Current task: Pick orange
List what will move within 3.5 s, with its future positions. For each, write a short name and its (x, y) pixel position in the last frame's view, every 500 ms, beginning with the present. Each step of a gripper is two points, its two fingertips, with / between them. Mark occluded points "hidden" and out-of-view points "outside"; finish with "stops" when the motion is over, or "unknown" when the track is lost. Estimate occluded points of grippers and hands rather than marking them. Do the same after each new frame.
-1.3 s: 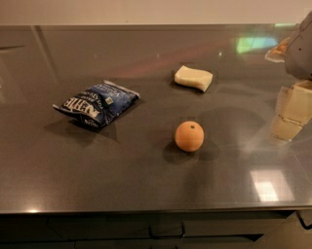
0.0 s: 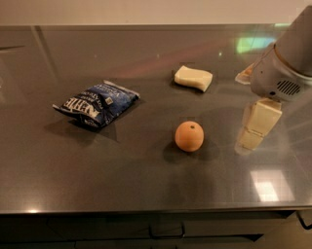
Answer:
orange: (189, 137) (189, 137) (189, 137) (189, 137) (189, 137) (189, 136) (190, 129) (191, 118)
robot gripper: (242, 151)/(238, 79) (224, 157)/(222, 88) (211, 160)/(211, 92) (202, 162)/(204, 95) (196, 165)/(197, 98) (191, 155)/(191, 114) (189, 145)/(190, 113) (190, 135)/(191, 102)

